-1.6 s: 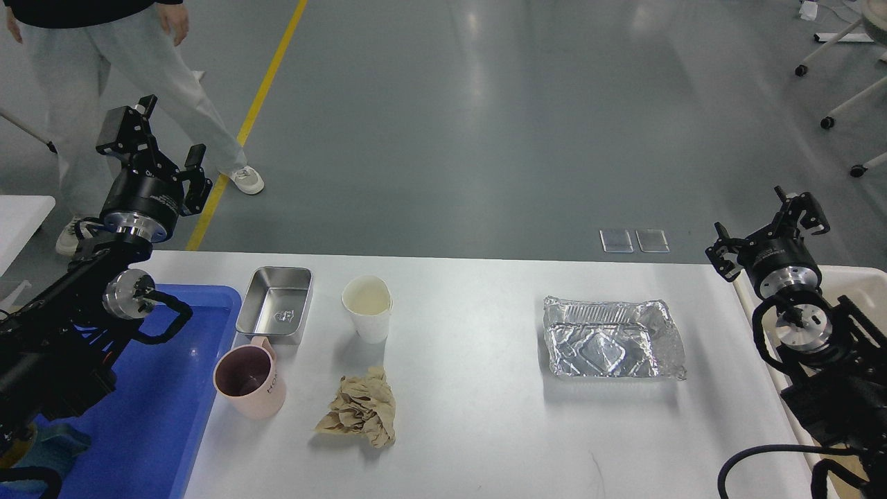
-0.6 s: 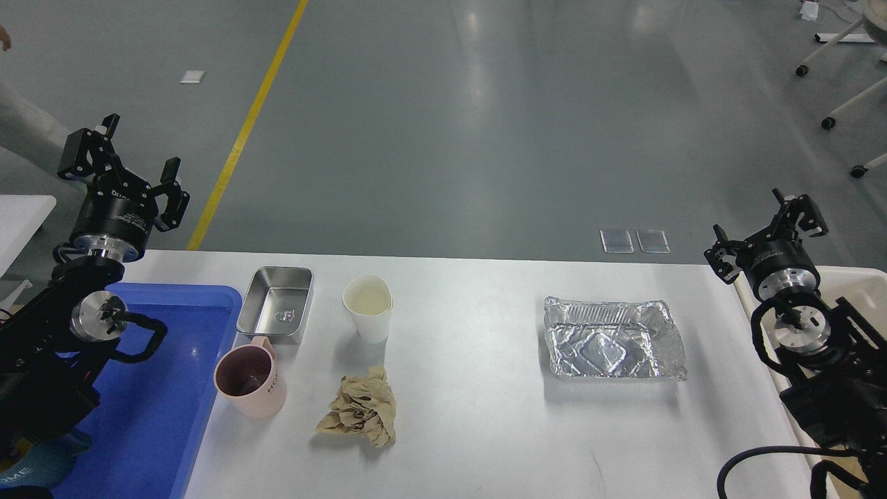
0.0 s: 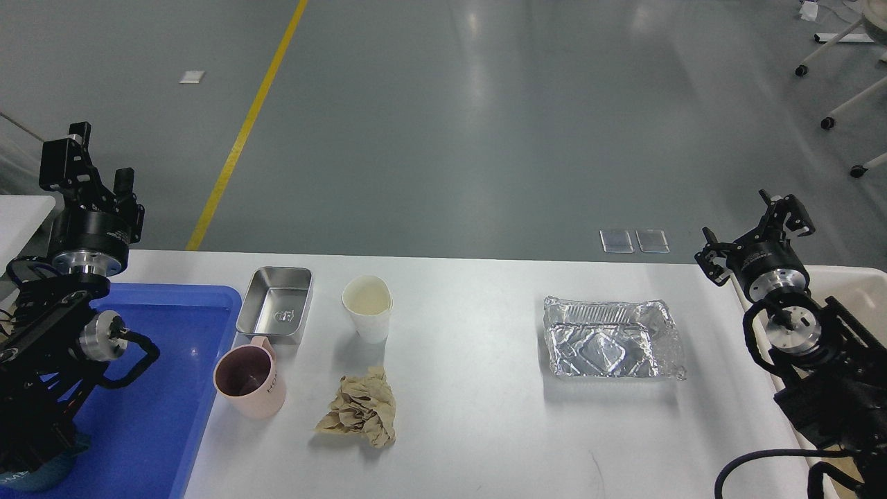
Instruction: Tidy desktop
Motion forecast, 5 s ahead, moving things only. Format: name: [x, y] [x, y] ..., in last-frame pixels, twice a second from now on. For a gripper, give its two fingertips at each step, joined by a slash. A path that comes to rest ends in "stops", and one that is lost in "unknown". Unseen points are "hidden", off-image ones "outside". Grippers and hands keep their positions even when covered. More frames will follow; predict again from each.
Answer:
pink HOME mug: [251, 378] [251, 378] [251, 378] [251, 378] [251, 378] [251, 378] [251, 378] [251, 379] [267, 406] [206, 361] [121, 308]
robot's left gripper: [81, 126]/[122, 168] [137, 162]/[138, 210] [119, 191]/[77, 217] [39, 252]/outside [52, 269]/outside [190, 331]/[140, 333] [228, 367]/[186, 368] [245, 382]/[228, 382] [240, 387]/[239, 387] [233, 381]/[233, 381] [133, 308]/[133, 308]
robot's right gripper: [760, 189]/[709, 223] [760, 189]/[709, 223] [752, 190]/[701, 224] [743, 196]/[693, 230] stops

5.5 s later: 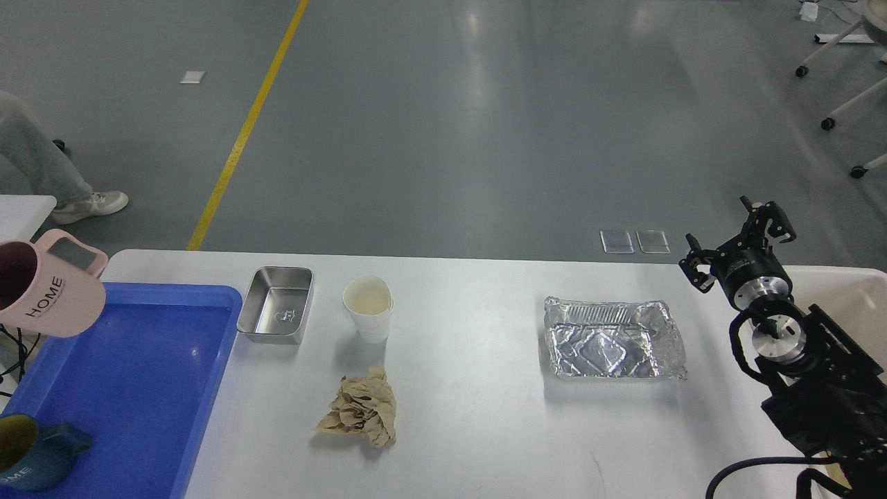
pink HOME mug: [44, 287] [67, 345] [100, 403] [106, 441] [108, 455] stops
robot's left gripper: [1, 280]/[1, 280] [20, 349]/[20, 349] [79, 409]/[79, 409] [54, 440]/[54, 440] [73, 459]/[71, 459] [87, 447]/[55, 456] [98, 375]/[39, 393] [69, 184]/[13, 205] outside [90, 150]/[41, 175] [235, 244]/[188, 250]

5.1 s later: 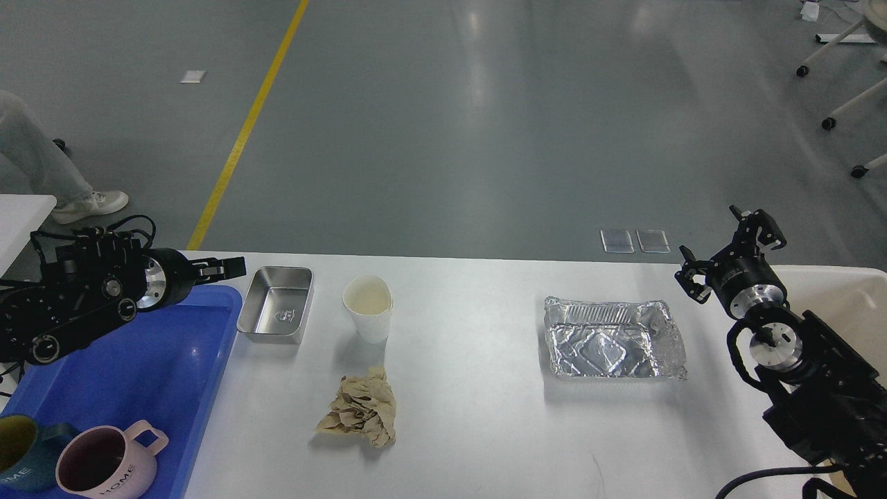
small stainless steel tray: [276, 304] [276, 304] [276, 304] [273, 304] [274, 304] [275, 298] [258, 236] [204, 195] [114, 232] [133, 315] [136, 329]
robot's left gripper: [238, 258]/[192, 263] [249, 268]/[205, 275] [253, 288]/[214, 292] [239, 303]/[226, 305] [242, 305]/[233, 306] [247, 312]/[247, 312] [241, 285]/[241, 285] [179, 168]/[179, 168] [60, 231]/[60, 231] [93, 331]/[93, 331] [94, 344]/[94, 344]
robot's right gripper: [730, 205]/[685, 241] [730, 205]/[685, 241] [742, 204]/[696, 241] [742, 204]/[697, 241] [742, 204]/[697, 241] [743, 204]/[697, 241] [742, 204]/[697, 241] [742, 201]/[697, 238] [743, 203]/[697, 240] [748, 207]/[703, 244] [750, 210]/[704, 247]

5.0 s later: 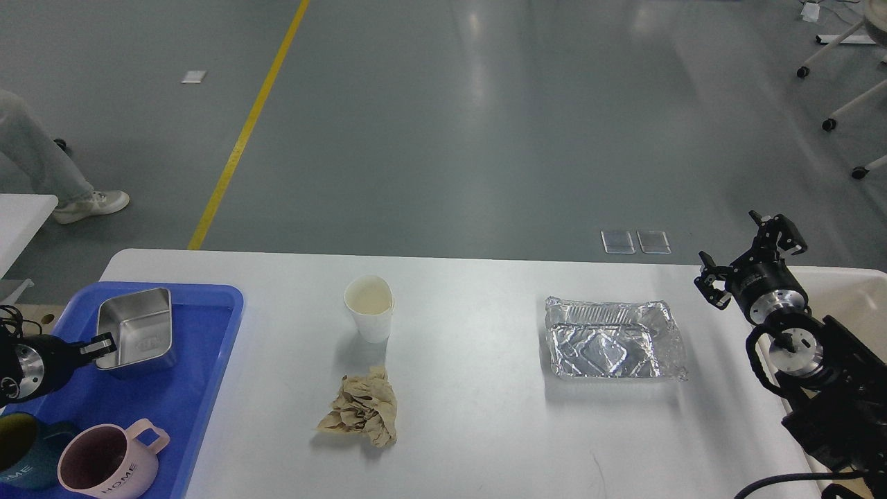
small stainless steel tray: [136, 330] [151, 333] stops
robot's left gripper: [97, 345]/[97, 345] [125, 341]/[106, 348] [142, 322]/[100, 339] [210, 156]/[167, 173] outside outside [84, 100]/[155, 123] [161, 156]/[220, 181] [130, 144]/[193, 169] [122, 149]/[186, 172] [132, 157]/[194, 181]
robot's right gripper: [750, 210]/[704, 247] [749, 210]/[704, 247] [749, 210]/[704, 247] [749, 210]/[703, 247] [748, 209]/[703, 246] [746, 202]/[701, 240] [753, 199]/[708, 238] [743, 191]/[709, 237] [783, 141]/[733, 188] [761, 130]/[720, 181] [824, 218]/[859, 249]

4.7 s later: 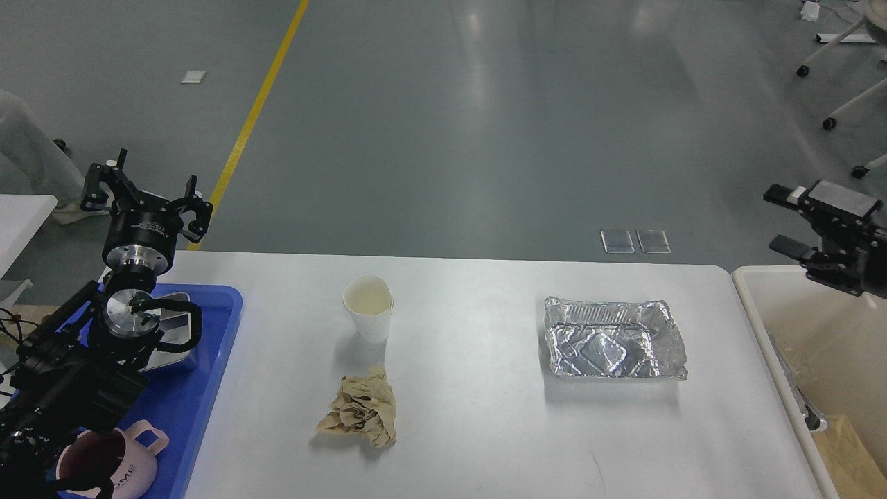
aluminium foil tray: [613, 338] [613, 338] [613, 338] [613, 338] [613, 338] [613, 338] [613, 338] [595, 332] [581, 315] [582, 285] [516, 305]
robot's left gripper: [129, 151]/[192, 175] [136, 159]/[198, 183] [133, 160]/[195, 184] [131, 171]/[192, 195] [130, 175]/[191, 200] [133, 177]/[192, 202] [134, 175]/[194, 200] [133, 176]/[192, 201] [127, 174]/[187, 199] [108, 169]/[170, 195] [87, 166]/[145, 200]
robot's right gripper: [755, 173]/[751, 222] outside outside [793, 268]/[841, 282] [688, 318]/[733, 321] [635, 336]/[677, 331] [644, 338]/[665, 334] [644, 350]/[644, 350] [621, 317]/[621, 317] [623, 280]/[623, 280] [552, 300]/[552, 300]

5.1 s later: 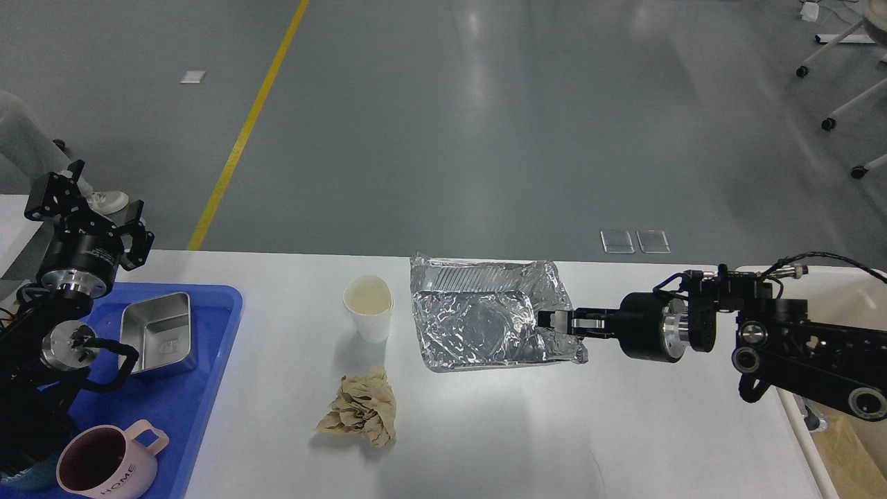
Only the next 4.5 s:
aluminium foil tray: [495, 313] [495, 320] [498, 324] [502, 330] [504, 332] [502, 332] [502, 335] [504, 341] stops
robot's left gripper: [82, 163]/[137, 200] [87, 151]/[136, 192] [44, 126]/[78, 179] [117, 148]/[105, 192] [84, 201]/[36, 231] [86, 238]/[24, 243] [179, 240]/[131, 250] [310, 249]/[266, 249] [371, 284]/[337, 271] [355, 286]/[344, 281]
robot's right gripper: [535, 314]/[535, 314] [535, 320]/[535, 320] [539, 332]/[539, 332] [547, 334]/[547, 334] [544, 335]/[544, 335] [540, 335]/[540, 335] [544, 339]/[544, 339] [545, 346]/[545, 346] stops

